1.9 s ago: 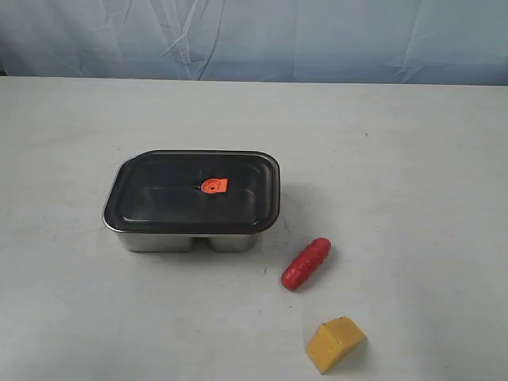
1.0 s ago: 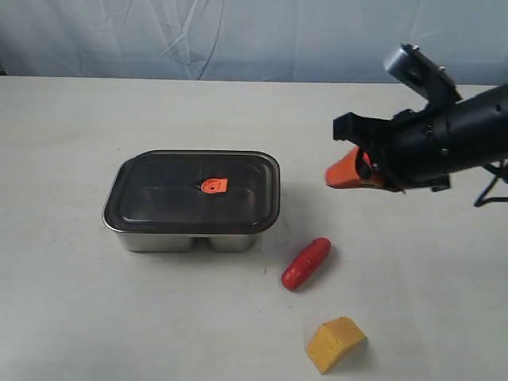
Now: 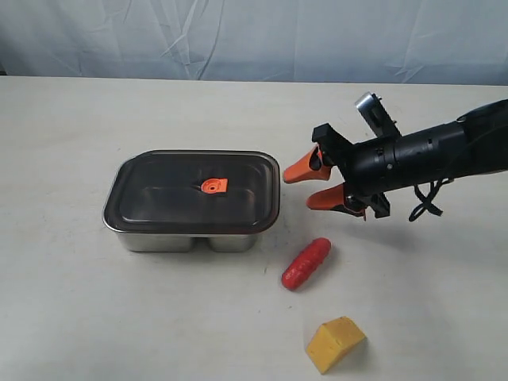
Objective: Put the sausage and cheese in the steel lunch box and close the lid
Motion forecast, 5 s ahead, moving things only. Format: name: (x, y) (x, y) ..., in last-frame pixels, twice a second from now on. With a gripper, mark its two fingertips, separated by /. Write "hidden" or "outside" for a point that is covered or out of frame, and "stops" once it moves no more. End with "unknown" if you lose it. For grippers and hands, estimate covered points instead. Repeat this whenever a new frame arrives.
dark lunch box lid with orange valve: (193, 192) (193, 192) (193, 192) (192, 190) (189, 183) (206, 160) (256, 79) (429, 149) (426, 197) (417, 232) (409, 240)
robot's right gripper: (283, 177)/(308, 203) (272, 179)/(296, 205) (262, 186)/(289, 210) (269, 195)/(275, 201) (261, 181)/(265, 185) (262, 133)/(265, 136) (324, 60)/(328, 60) (474, 143)/(479, 138) (446, 258)/(447, 254) (407, 274)/(415, 257) (344, 289)/(366, 260)

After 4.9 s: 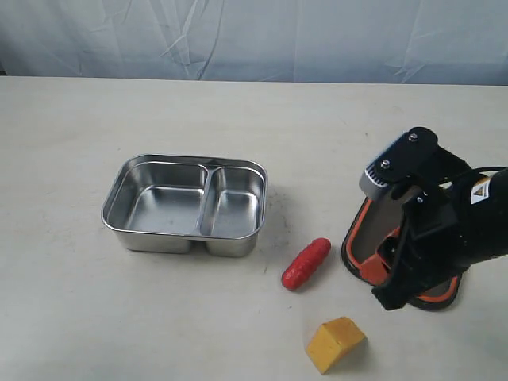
red sausage: (306, 264) (306, 264) (305, 263) (304, 262) (304, 245) (306, 217) (214, 189) (165, 195) (166, 213) stops
robot's right gripper: (362, 277)/(385, 250) (308, 282)/(325, 244) (314, 281)/(318, 244) (309, 267)/(304, 232) (295, 266)/(291, 240) (296, 230)/(301, 202) (172, 149)/(189, 127) (153, 193)/(172, 176) (181, 197)/(203, 175) (316, 282)/(328, 248) (344, 337)/(349, 271)

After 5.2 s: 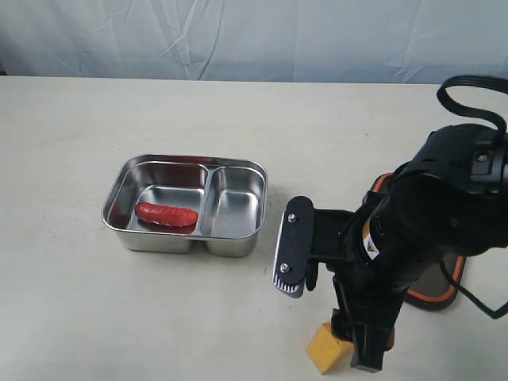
yellow cheese wedge: (335, 344) (335, 344) (337, 348) (328, 346) (302, 310) (256, 243) (248, 228) (241, 214) (237, 206) stops
robot's right gripper: (342, 335)/(346, 267) (348, 372)/(341, 306) outside/(323, 311) (337, 378)/(315, 313) (329, 369)/(319, 330) (216, 178)/(232, 151) (208, 198)/(229, 173) (237, 221)/(258, 198) (364, 290)/(383, 261) (385, 273)/(410, 254) (386, 280)/(409, 262)

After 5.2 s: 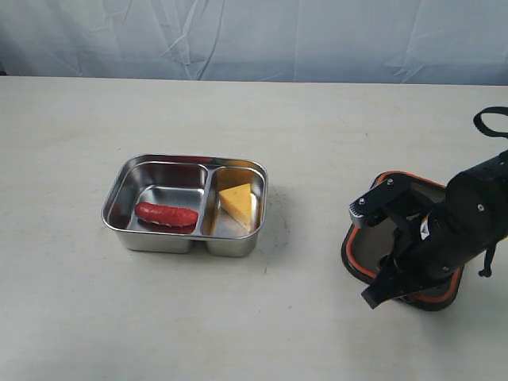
dark lunch box lid with orange valve: (409, 240) (421, 241) (441, 230) (429, 197) (395, 172) (368, 122) (341, 77) (315, 108) (332, 104) (330, 107) (318, 120)
robot's left gripper: outside outside outside outside outside outside outside outside outside (65, 64)/(65, 64) outside
robot's right gripper: (388, 294)/(408, 277) (385, 294)/(398, 284) (383, 287)/(392, 282) (378, 165)/(389, 163) (353, 164)/(362, 159) (332, 173)/(338, 164) (311, 106)/(315, 102) (287, 121)/(292, 118) (294, 112)/(300, 111) (294, 101)/(301, 102) (283, 121)/(290, 122)

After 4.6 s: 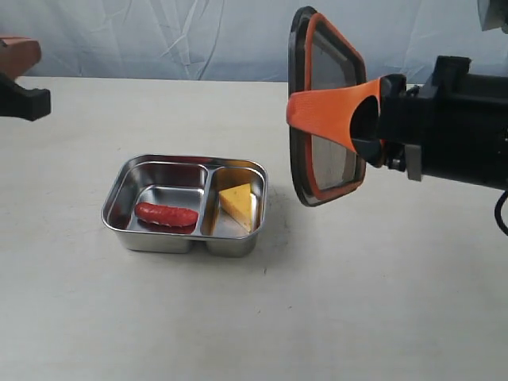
dark lunch box lid with orange valve: (327, 108) (316, 123) (302, 124) (287, 96) (272, 76) (262, 62) (252, 59) (237, 57) (210, 62) (205, 94) (202, 106)
robot's left gripper: (31, 46)/(32, 46) (36, 42)/(36, 42) (197, 136)/(197, 137) (210, 150)/(241, 196) (242, 141)/(274, 181) (247, 138)/(254, 146) (229, 127)/(237, 134) (191, 110)/(197, 115) (160, 98)/(165, 102) (149, 108)/(154, 111) (143, 105)/(147, 108)
robot's right gripper: (290, 106)/(298, 108) (281, 124)/(289, 126) (268, 123)/(275, 125) (275, 45)/(282, 53) (214, 22)/(223, 32) (186, 33)/(189, 36) (188, 28)/(190, 30) (194, 34)/(196, 36) (194, 66)/(196, 67) (205, 101)/(206, 101) (212, 125)/(214, 125)

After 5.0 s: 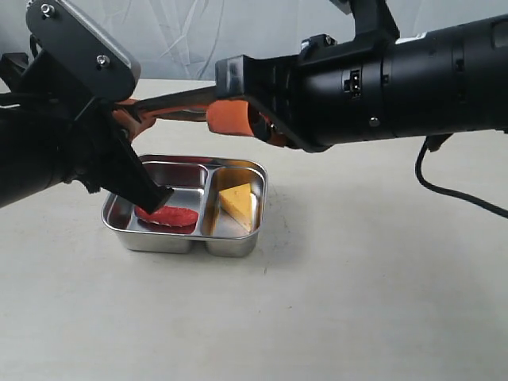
dark lunch box lid with orange valve: (202, 106) (190, 140) (169, 133) (163, 129) (169, 135) (176, 140) (182, 145) (188, 149) (195, 148) (215, 123) (225, 96)
robot's left gripper: (143, 105)/(147, 108) (124, 100)/(125, 101) (96, 92)/(98, 94) (89, 84)/(91, 85) (84, 75)/(85, 76) (115, 87)/(117, 89) (115, 90)/(116, 91) (124, 102)/(125, 104) (106, 97)/(137, 124) outside/(51, 93) (0, 47)/(2, 48)
robot's right gripper: (212, 125)/(214, 125) (235, 200)/(235, 200) (273, 211)/(273, 211) (267, 186)/(290, 145) (280, 184)/(298, 142) (222, 195)/(239, 149) (205, 161)/(225, 114) (188, 171)/(202, 137) (217, 154)/(220, 141) (242, 125)/(245, 111) (252, 94)/(258, 79)

